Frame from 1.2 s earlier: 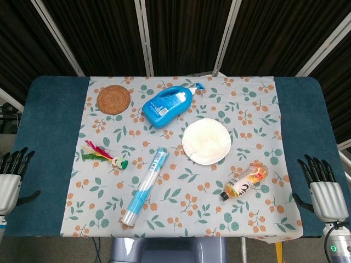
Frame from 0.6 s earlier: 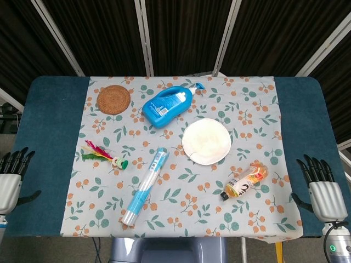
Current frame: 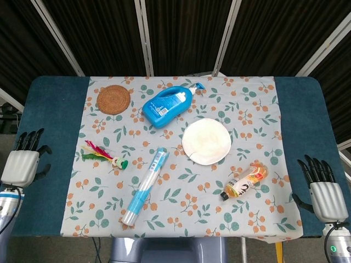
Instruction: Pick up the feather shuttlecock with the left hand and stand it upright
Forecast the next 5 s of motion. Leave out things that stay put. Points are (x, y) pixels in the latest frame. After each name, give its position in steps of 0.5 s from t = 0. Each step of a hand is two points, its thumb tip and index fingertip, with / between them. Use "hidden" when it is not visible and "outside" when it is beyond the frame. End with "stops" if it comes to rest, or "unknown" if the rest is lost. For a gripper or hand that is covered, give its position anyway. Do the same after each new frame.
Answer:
colorful feather shuttlecock: (105, 156) (105, 156) (105, 156) (105, 156) (105, 156) (108, 154) (118, 149) (128, 140) (128, 147) (132, 148) (140, 152)
left robot hand: (49, 165)/(51, 153) (65, 152)/(67, 145) (81, 151)/(83, 145) (87, 152)/(89, 146) (87, 152)/(89, 147) (94, 147)/(96, 142) (111, 137)/(115, 133) (124, 135)/(128, 131) (126, 138)/(129, 134) (127, 141)/(131, 137) (128, 147)/(143, 121)

